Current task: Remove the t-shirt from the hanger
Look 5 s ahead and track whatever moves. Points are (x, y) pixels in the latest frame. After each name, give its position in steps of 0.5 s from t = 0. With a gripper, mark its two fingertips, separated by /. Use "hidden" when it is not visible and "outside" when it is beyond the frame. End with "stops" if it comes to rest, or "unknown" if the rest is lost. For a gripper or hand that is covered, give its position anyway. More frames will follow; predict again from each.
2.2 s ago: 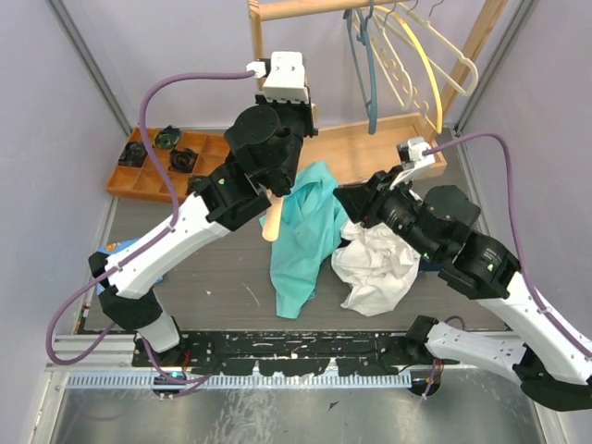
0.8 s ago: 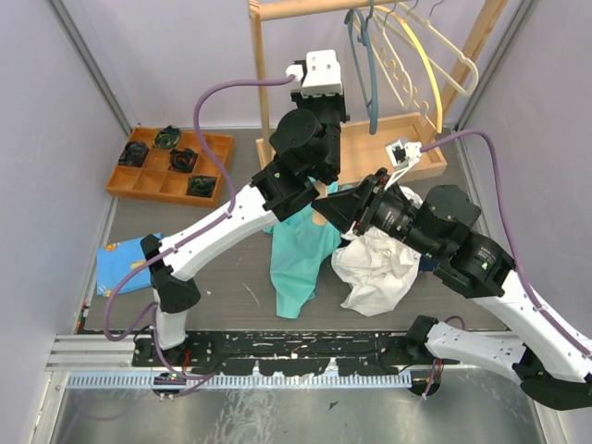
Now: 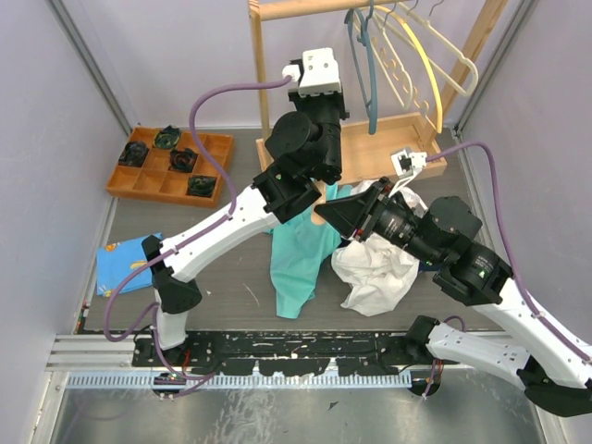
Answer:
light wooden hanger: (327, 142) (327, 143) (327, 143) (328, 143) (323, 140) (314, 119) (303, 94) (297, 80) (291, 77) (280, 78) (287, 80)
robot's left gripper: (323, 71)/(325, 71) (324, 72)/(325, 72) (325, 72)/(326, 71) (317, 72)/(332, 70) (282, 73)/(313, 67) (197, 82)/(234, 75) (188, 103)/(237, 100) (183, 108)/(231, 107) (201, 116)/(249, 119) (231, 146)/(274, 158) (273, 194)/(309, 208)
robot's right gripper: (316, 205)/(321, 203) (318, 204)/(320, 203) (316, 204)/(317, 204) (317, 205)/(318, 204) (314, 204)/(314, 203) (294, 189)/(295, 188) (292, 142)/(293, 142) (288, 130)/(289, 130) (290, 140)/(291, 139) (318, 140)/(328, 135) (384, 138)/(403, 137)

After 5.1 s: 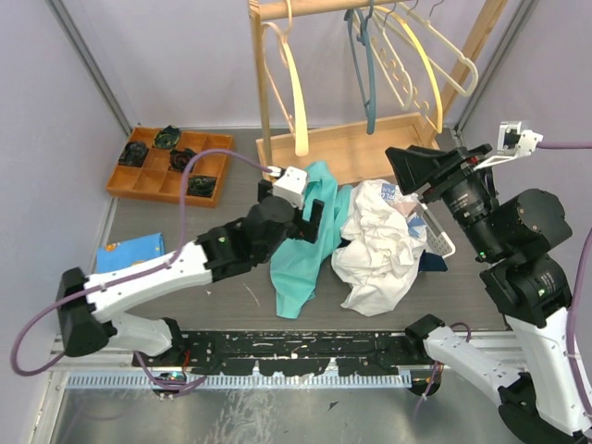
light wooden hanger: (289, 80) (294, 80) (297, 80) (291, 80) (301, 79) (298, 79) (282, 79) (291, 80) (298, 80) stops
teal t-shirt: (303, 231) (303, 231) (303, 231) (305, 231) (311, 229) (318, 239) (321, 222) (315, 207) (368, 189) (388, 212) (396, 233)
robot's left gripper: (288, 202)/(322, 215) (303, 217)/(334, 227) (311, 223)/(329, 228) (319, 225)/(319, 225) (322, 189)/(322, 189) (335, 174)/(335, 174) (350, 155)/(350, 155) (358, 152)/(358, 152) (335, 156)/(335, 156) (374, 196)/(374, 196) (370, 221)/(370, 221)
robot's right gripper: (387, 144)/(406, 144) (419, 163)/(438, 161) (428, 170)/(447, 169) (430, 174)/(449, 173) (398, 184)/(420, 183) (353, 230)/(374, 217) (334, 223)/(352, 204) (328, 191)/(328, 191) (393, 155)/(393, 155) (436, 169)/(436, 169) (418, 186)/(418, 186)

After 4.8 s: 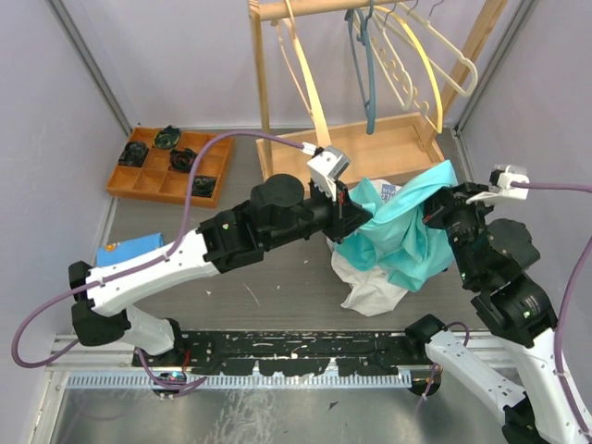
light wooden hanger: (304, 79) (295, 80) (301, 80) (302, 80) (302, 80) (293, 80) (291, 80) (296, 80) stops
teal t-shirt: (400, 230) (387, 238) (382, 243) (382, 241) (382, 239) (383, 237) (385, 237) stops
robot's left gripper: (373, 214)/(373, 214) (373, 231)/(373, 231) (374, 240)/(375, 240) (327, 224)/(359, 242) (277, 207)/(311, 221) (275, 202)/(311, 216) (264, 192)/(301, 206) (245, 184)/(282, 197) (240, 179)/(277, 193) (239, 178)/(277, 193) (251, 177)/(289, 193)
robot's right gripper: (426, 179)/(426, 179) (403, 202)/(403, 202) (385, 224)/(386, 224) (377, 226)/(379, 226) (374, 219)/(386, 223) (372, 219)/(389, 225) (386, 207)/(409, 215) (380, 202)/(414, 210) (370, 190)/(403, 194) (420, 176)/(452, 197) (477, 199)/(507, 231)

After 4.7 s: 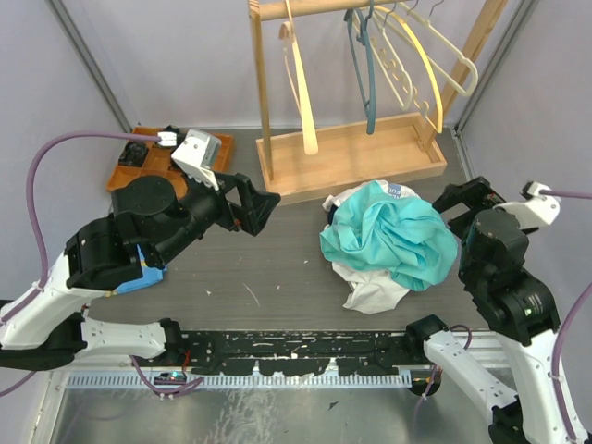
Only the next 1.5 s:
robot's left gripper: (243, 178)/(281, 193) (261, 174)/(299, 192) (275, 174)/(313, 193) (280, 176)/(317, 195)
robot's right gripper: (451, 184)/(482, 212) (480, 211)/(510, 241) (479, 237)/(509, 264) (477, 240)/(507, 266)

